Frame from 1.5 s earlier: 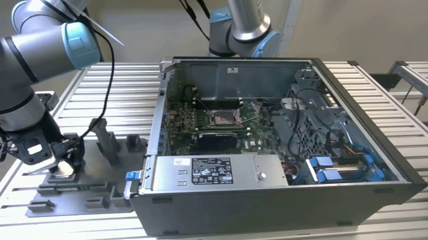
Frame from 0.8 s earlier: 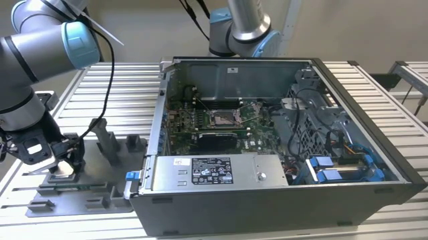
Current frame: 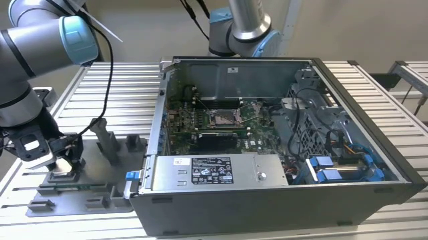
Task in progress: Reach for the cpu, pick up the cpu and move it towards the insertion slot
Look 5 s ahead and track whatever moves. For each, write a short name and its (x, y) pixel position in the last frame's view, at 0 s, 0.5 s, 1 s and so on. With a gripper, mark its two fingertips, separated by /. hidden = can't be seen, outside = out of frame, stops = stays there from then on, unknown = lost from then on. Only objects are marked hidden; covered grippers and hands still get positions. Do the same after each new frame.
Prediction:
square silver CPU: (61, 167) (59, 164) (58, 162) (56, 160) (54, 158) (53, 156) (52, 155) (50, 153) (48, 151) (47, 149) (46, 148)
gripper: (63, 166)/(63, 166) (62, 164)/(62, 164) (61, 162)/(61, 162) (59, 160)/(59, 160) (58, 159)/(58, 159) (57, 157)/(57, 157) (56, 155)/(56, 155) (54, 154)/(54, 154) (53, 152)/(53, 152) stops

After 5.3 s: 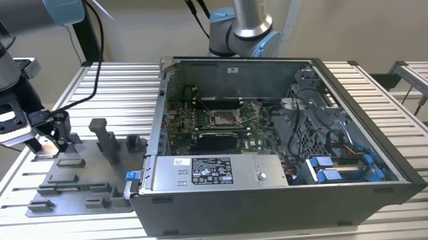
square silver CPU: (46, 147) (45, 146) (44, 145) (42, 143) (40, 142) (38, 140) (37, 138) (35, 136) (33, 134) (32, 132) (30, 130)
gripper: (51, 149)/(51, 149) (50, 147)/(50, 147) (49, 146)/(49, 146) (47, 144)/(47, 144) (45, 142)/(45, 142) (44, 139)/(44, 139) (42, 137)/(42, 137) (41, 135)/(41, 135) (39, 133)/(39, 133) (38, 132)/(38, 132) (37, 130)/(37, 130)

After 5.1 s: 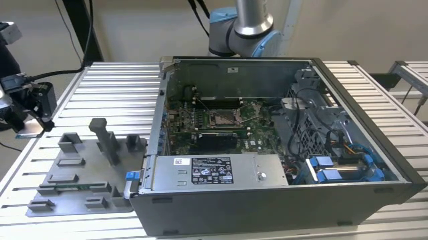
square silver CPU: (29, 129) (28, 127) (26, 124) (23, 121) (20, 118) (17, 115) (15, 111) (12, 107) (9, 103) (7, 99) (5, 96)
gripper: (36, 129)/(36, 129) (35, 127)/(35, 127) (33, 125)/(33, 125) (31, 122)/(31, 122) (28, 118)/(28, 118) (25, 115)/(25, 115) (23, 112)/(23, 112) (20, 108)/(20, 108) (17, 104)/(17, 104) (14, 101)/(14, 101) (12, 98)/(12, 98)

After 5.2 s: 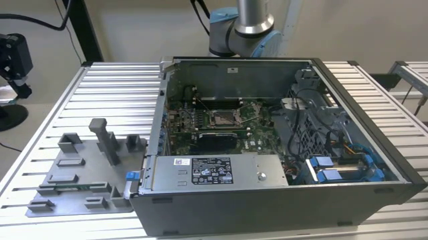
square silver CPU: (4, 95) (4, 95) (3, 95) (4, 95) (8, 95) (12, 95) (14, 95) (15, 95) (16, 95) (21, 94) (29, 94)
gripper: (12, 97)/(12, 97) (11, 97)/(11, 97) (11, 97)/(11, 97) (12, 96)/(12, 96) (16, 97)/(16, 97) (22, 97)/(22, 97) (23, 97)/(23, 97) (23, 97)/(23, 97) (25, 97)/(25, 97) (29, 97)/(29, 97) (36, 97)/(36, 97)

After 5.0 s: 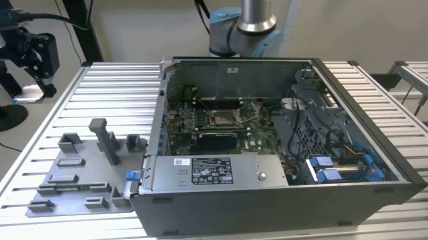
square silver CPU: (29, 94) (38, 94) (47, 94) (58, 94) (68, 93) (79, 93) (89, 93) (98, 92) (107, 92) (118, 92) (129, 91)
gripper: (36, 97)/(36, 97) (45, 97)/(45, 97) (55, 97)/(55, 97) (66, 97)/(66, 97) (76, 97)/(76, 97) (86, 97)/(86, 97) (96, 97)/(96, 97) (107, 97)/(107, 97) (117, 97)/(117, 97) (127, 97)/(127, 97) (137, 97)/(137, 97)

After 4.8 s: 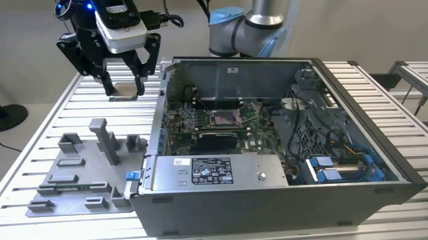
square silver CPU: (124, 91) (136, 91) (148, 91) (161, 91) (171, 90) (182, 90) (191, 90) (200, 90) (210, 89) (218, 89) (223, 89)
gripper: (133, 97)/(133, 97) (143, 97)/(143, 97) (153, 97)/(153, 97) (163, 97)/(163, 97) (174, 97)/(174, 97) (186, 97)/(186, 97) (195, 97)/(195, 97) (204, 97)/(204, 97) (213, 97)/(213, 97) (221, 96)/(221, 96) (229, 96)/(229, 96)

